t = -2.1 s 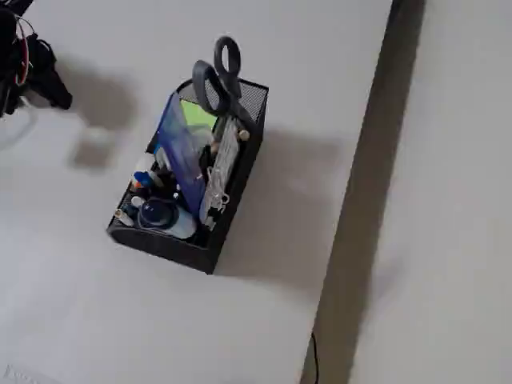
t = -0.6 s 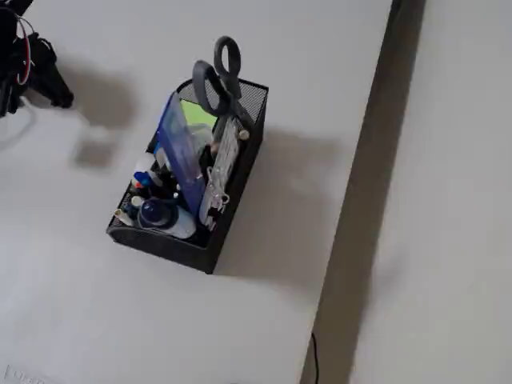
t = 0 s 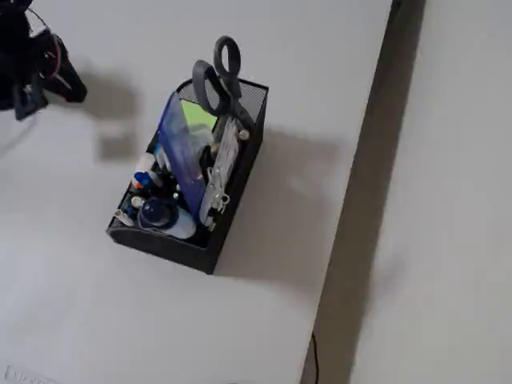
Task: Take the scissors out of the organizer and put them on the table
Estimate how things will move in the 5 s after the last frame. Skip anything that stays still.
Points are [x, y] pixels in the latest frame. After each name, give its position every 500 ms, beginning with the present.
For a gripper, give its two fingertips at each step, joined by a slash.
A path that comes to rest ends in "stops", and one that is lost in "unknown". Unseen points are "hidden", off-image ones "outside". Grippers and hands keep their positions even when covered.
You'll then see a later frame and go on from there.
gray-handled scissors: [230, 101] [230, 101] [230, 101] [229, 102] [229, 103] [228, 105] [184, 89] [128, 69] [73, 49] [68, 76] [64, 103]
black robot gripper: [79, 102]/[85, 97] [124, 91]/[134, 69] [168, 79]/[184, 41] [198, 76]/[215, 34] [208, 85]/[220, 60] [218, 94]/[224, 86] [172, 78]/[177, 72] [111, 55]/[117, 48] [50, 32]/[58, 24] [50, 58]/[57, 52] [50, 84]/[56, 79]

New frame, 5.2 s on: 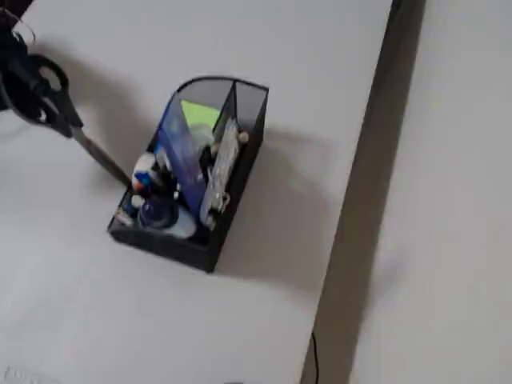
gray-handled scissors: [62, 114] [52, 173] [42, 233] stops
black robot gripper: [50, 94]/[55, 90] [30, 127]/[64, 103] [10, 160]/[72, 116] [57, 130]/[89, 100] [68, 118]/[83, 104] [74, 111]/[79, 106] stops

